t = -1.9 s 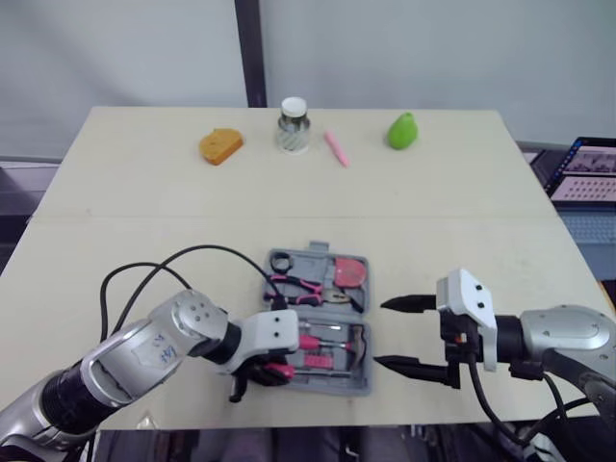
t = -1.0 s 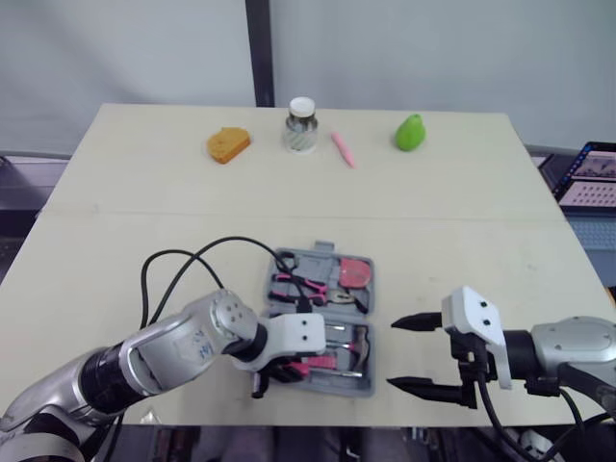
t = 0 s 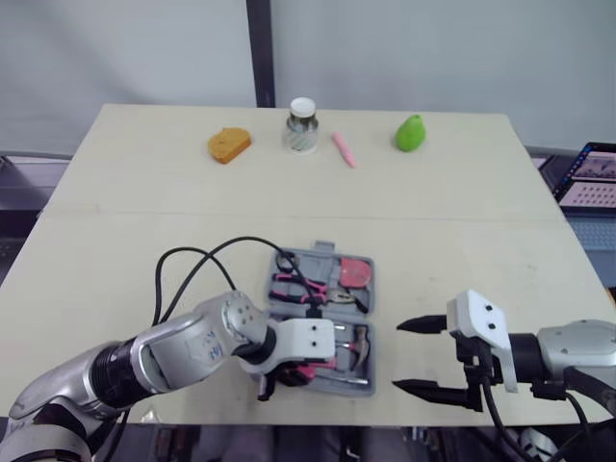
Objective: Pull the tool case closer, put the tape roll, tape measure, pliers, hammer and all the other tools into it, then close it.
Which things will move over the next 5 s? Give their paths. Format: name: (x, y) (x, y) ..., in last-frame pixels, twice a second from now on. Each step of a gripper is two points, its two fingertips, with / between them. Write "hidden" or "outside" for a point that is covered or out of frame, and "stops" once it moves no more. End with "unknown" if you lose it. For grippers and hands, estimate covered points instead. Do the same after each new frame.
left gripper: (307, 365)/(307, 382) (309, 364)/(309, 382) (311, 364)/(311, 381) (313, 365)/(313, 382) (316, 362)/(316, 388) (327, 342)/(329, 397) (326, 350)/(330, 373) (314, 366)/(315, 372) (306, 369)/(307, 374) (311, 371)/(311, 376) (283, 317)/(282, 322)
right gripper: (396, 327)/(392, 382) (396, 327)/(392, 382) (396, 326)/(392, 382) (396, 328)/(391, 384) (395, 329)/(389, 385) (395, 322)/(388, 377) (395, 311)/(388, 365) (396, 313)/(389, 366) (398, 315)/(390, 368) (398, 313)/(390, 366) (408, 308)/(394, 351)

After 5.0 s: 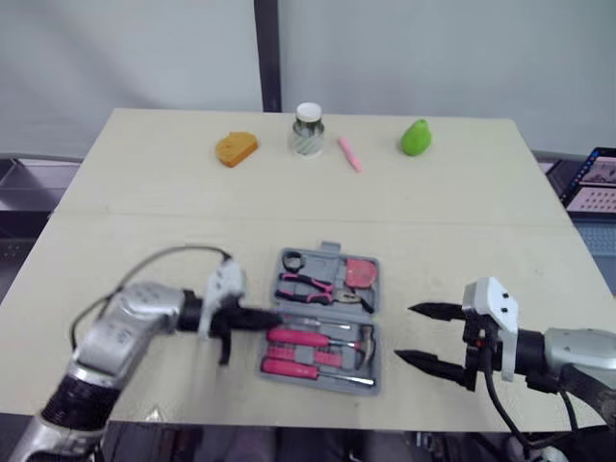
grey tool case: (322, 322) (327, 324) (329, 329) (323, 344) (318, 352) (318, 353) (318, 353) (317, 352) (313, 354) (311, 364) (312, 379)
pink-handled screwdriver: (317, 373) (321, 375) (327, 384) (326, 406) (319, 416) (319, 418) (319, 418) (318, 417) (316, 416) (312, 415) hidden
pink-handled hammer: (321, 341) (326, 343) (329, 350) (323, 368) (318, 378) (318, 379) (318, 379) (318, 379) (315, 377) (311, 378) hidden
pink and black pliers: (317, 292) (321, 293) (320, 300) (310, 316) (306, 323) (306, 323) (307, 323) (305, 323) (301, 325) (298, 334) hidden
pink tape measure: (360, 273) (364, 275) (362, 279) (350, 289) (348, 296) (348, 297) (349, 297) (347, 295) (347, 300) (351, 322) hidden
black tape roll: (293, 261) (297, 263) (293, 271) (280, 287) (277, 293) (277, 294) (279, 294) (275, 291) (269, 297) (263, 321) hidden
clear tester screwdriver: (313, 322) (317, 324) (318, 332) (312, 350) (307, 359) (306, 360) (307, 360) (305, 359) (302, 359) (299, 359) hidden
left gripper: (283, 317)/(282, 322) (280, 305)/(280, 310) (279, 310)/(277, 315) (273, 336)/(270, 341) (269, 343)/(266, 348) (250, 336)/(249, 341) (265, 381)/(264, 387) (272, 393)/(272, 399) (274, 391)/(274, 396) (244, 367)/(244, 372) (216, 324)/(218, 330)
right gripper: (408, 308)/(394, 351) (395, 313)/(388, 332) (383, 319)/(381, 323) (372, 331)/(371, 335) (369, 341)/(367, 344) (389, 336)/(387, 339) (374, 300)/(372, 302) (359, 291)/(354, 290) (355, 289)/(344, 293) (354, 298)/(342, 319) (379, 302)/(370, 326)

